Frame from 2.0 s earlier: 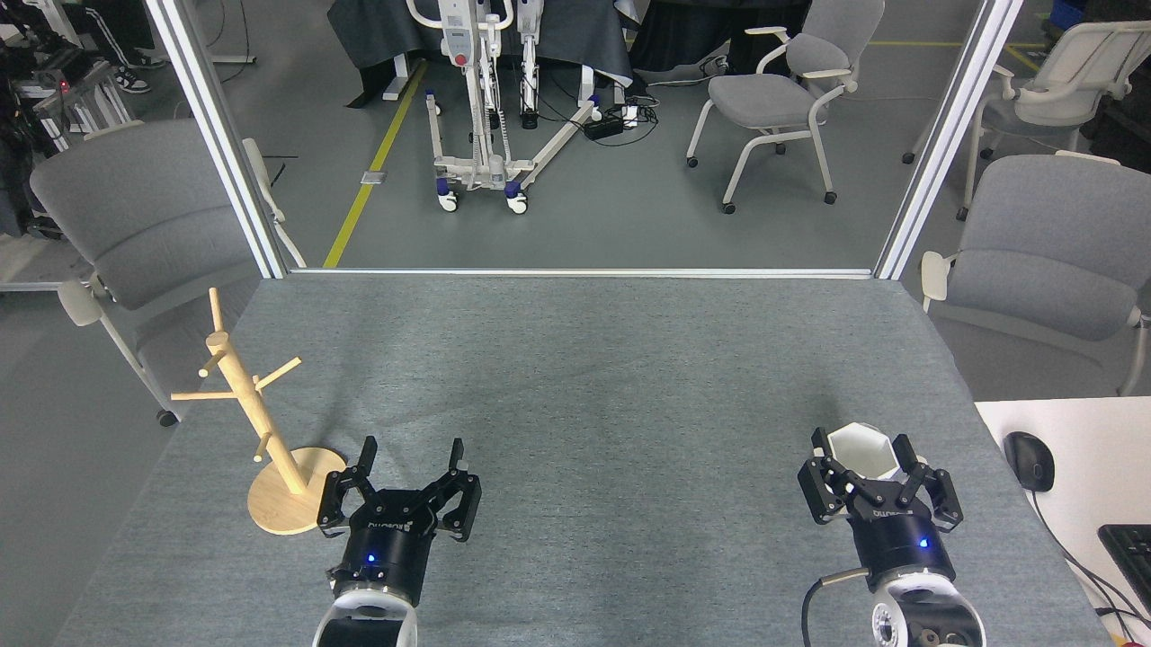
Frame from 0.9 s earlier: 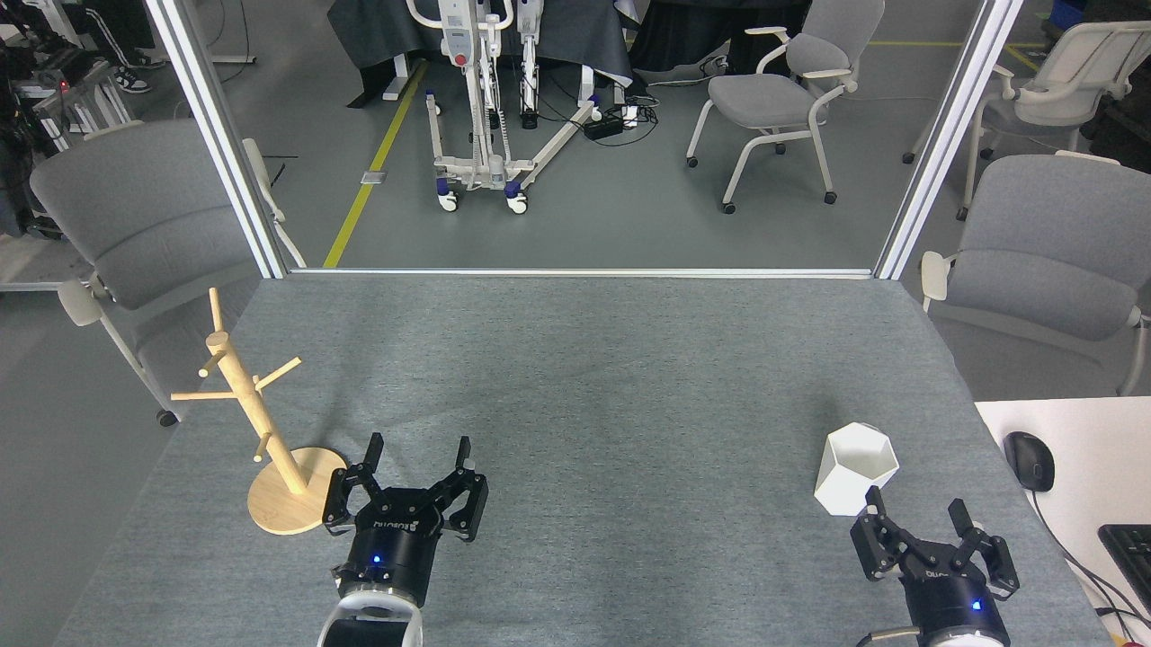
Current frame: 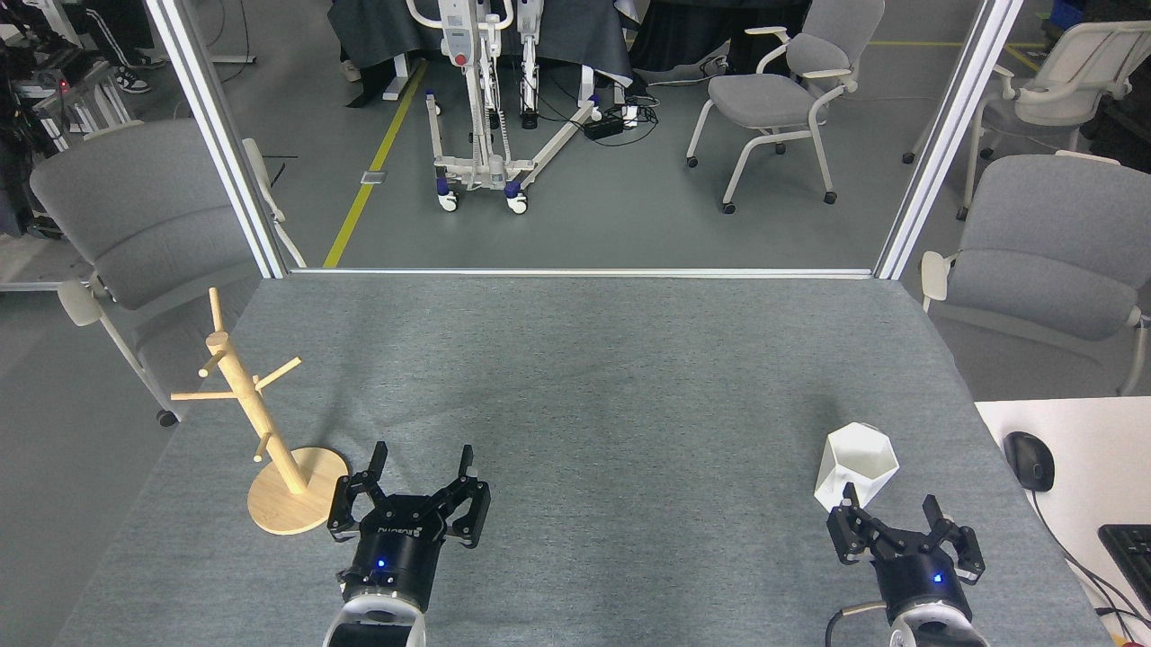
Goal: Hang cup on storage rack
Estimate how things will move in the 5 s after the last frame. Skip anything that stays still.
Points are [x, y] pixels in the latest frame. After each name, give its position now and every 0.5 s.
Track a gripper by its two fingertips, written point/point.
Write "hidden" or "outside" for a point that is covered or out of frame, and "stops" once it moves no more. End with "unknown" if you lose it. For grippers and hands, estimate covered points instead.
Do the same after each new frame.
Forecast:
white hexagonal cup: [856, 469] [856, 469] [856, 469] [856, 469] [856, 469] [858, 460] [868, 424] [855, 345] [737, 352] [677, 381] [654, 402]
robot's left gripper: [386, 446]/[465, 448] [389, 449]/[467, 451] [390, 453]/[467, 455] [393, 454]/[470, 456] [395, 455]/[471, 456] [394, 453]/[470, 454] [393, 452]/[470, 453] [444, 449]/[519, 463] [587, 441]/[651, 492] [621, 415]/[676, 474] [635, 402]/[690, 460]
robot's right gripper: [924, 498]/[851, 488] [908, 481]/[836, 473] [899, 464]/[830, 455] [894, 461]/[826, 451] [888, 458]/[822, 449] [883, 453]/[828, 446] [888, 414]/[830, 410] [890, 332]/[824, 324] [765, 335]/[696, 324] [719, 372]/[650, 361] [689, 391]/[621, 382]

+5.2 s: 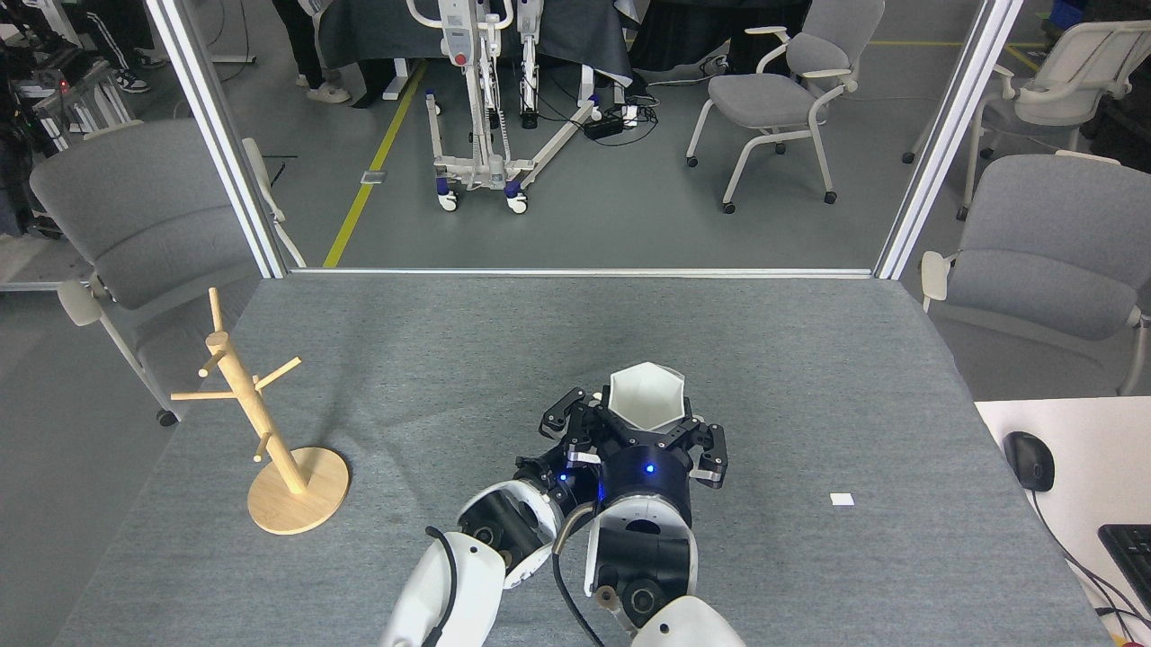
white hexagonal cup: [646, 410] [647, 426] [640, 429] [579, 462] [398, 519] [146, 556] [111, 453] [146, 429] [182, 434] [202, 443] [220, 431]
robot's left gripper: [634, 397]/[689, 454] [641, 411]/[686, 458] [637, 422]/[681, 468] [593, 442]/[639, 485] [395, 520]/[451, 550] [118, 547]/[198, 544] [73, 442]/[155, 441] [112, 419]/[191, 423] [150, 423]/[224, 432] [165, 440]/[238, 450] [193, 474]/[274, 485]
robot's right gripper: [678, 402]/[611, 395] [680, 426]/[612, 417] [681, 396]/[596, 389] [774, 328]/[687, 315] [892, 425]/[815, 424] [912, 487]/[832, 487] [914, 450]/[835, 448] [919, 446]/[841, 443] [919, 448]/[841, 443] [902, 437]/[825, 434] [895, 437]/[818, 435]

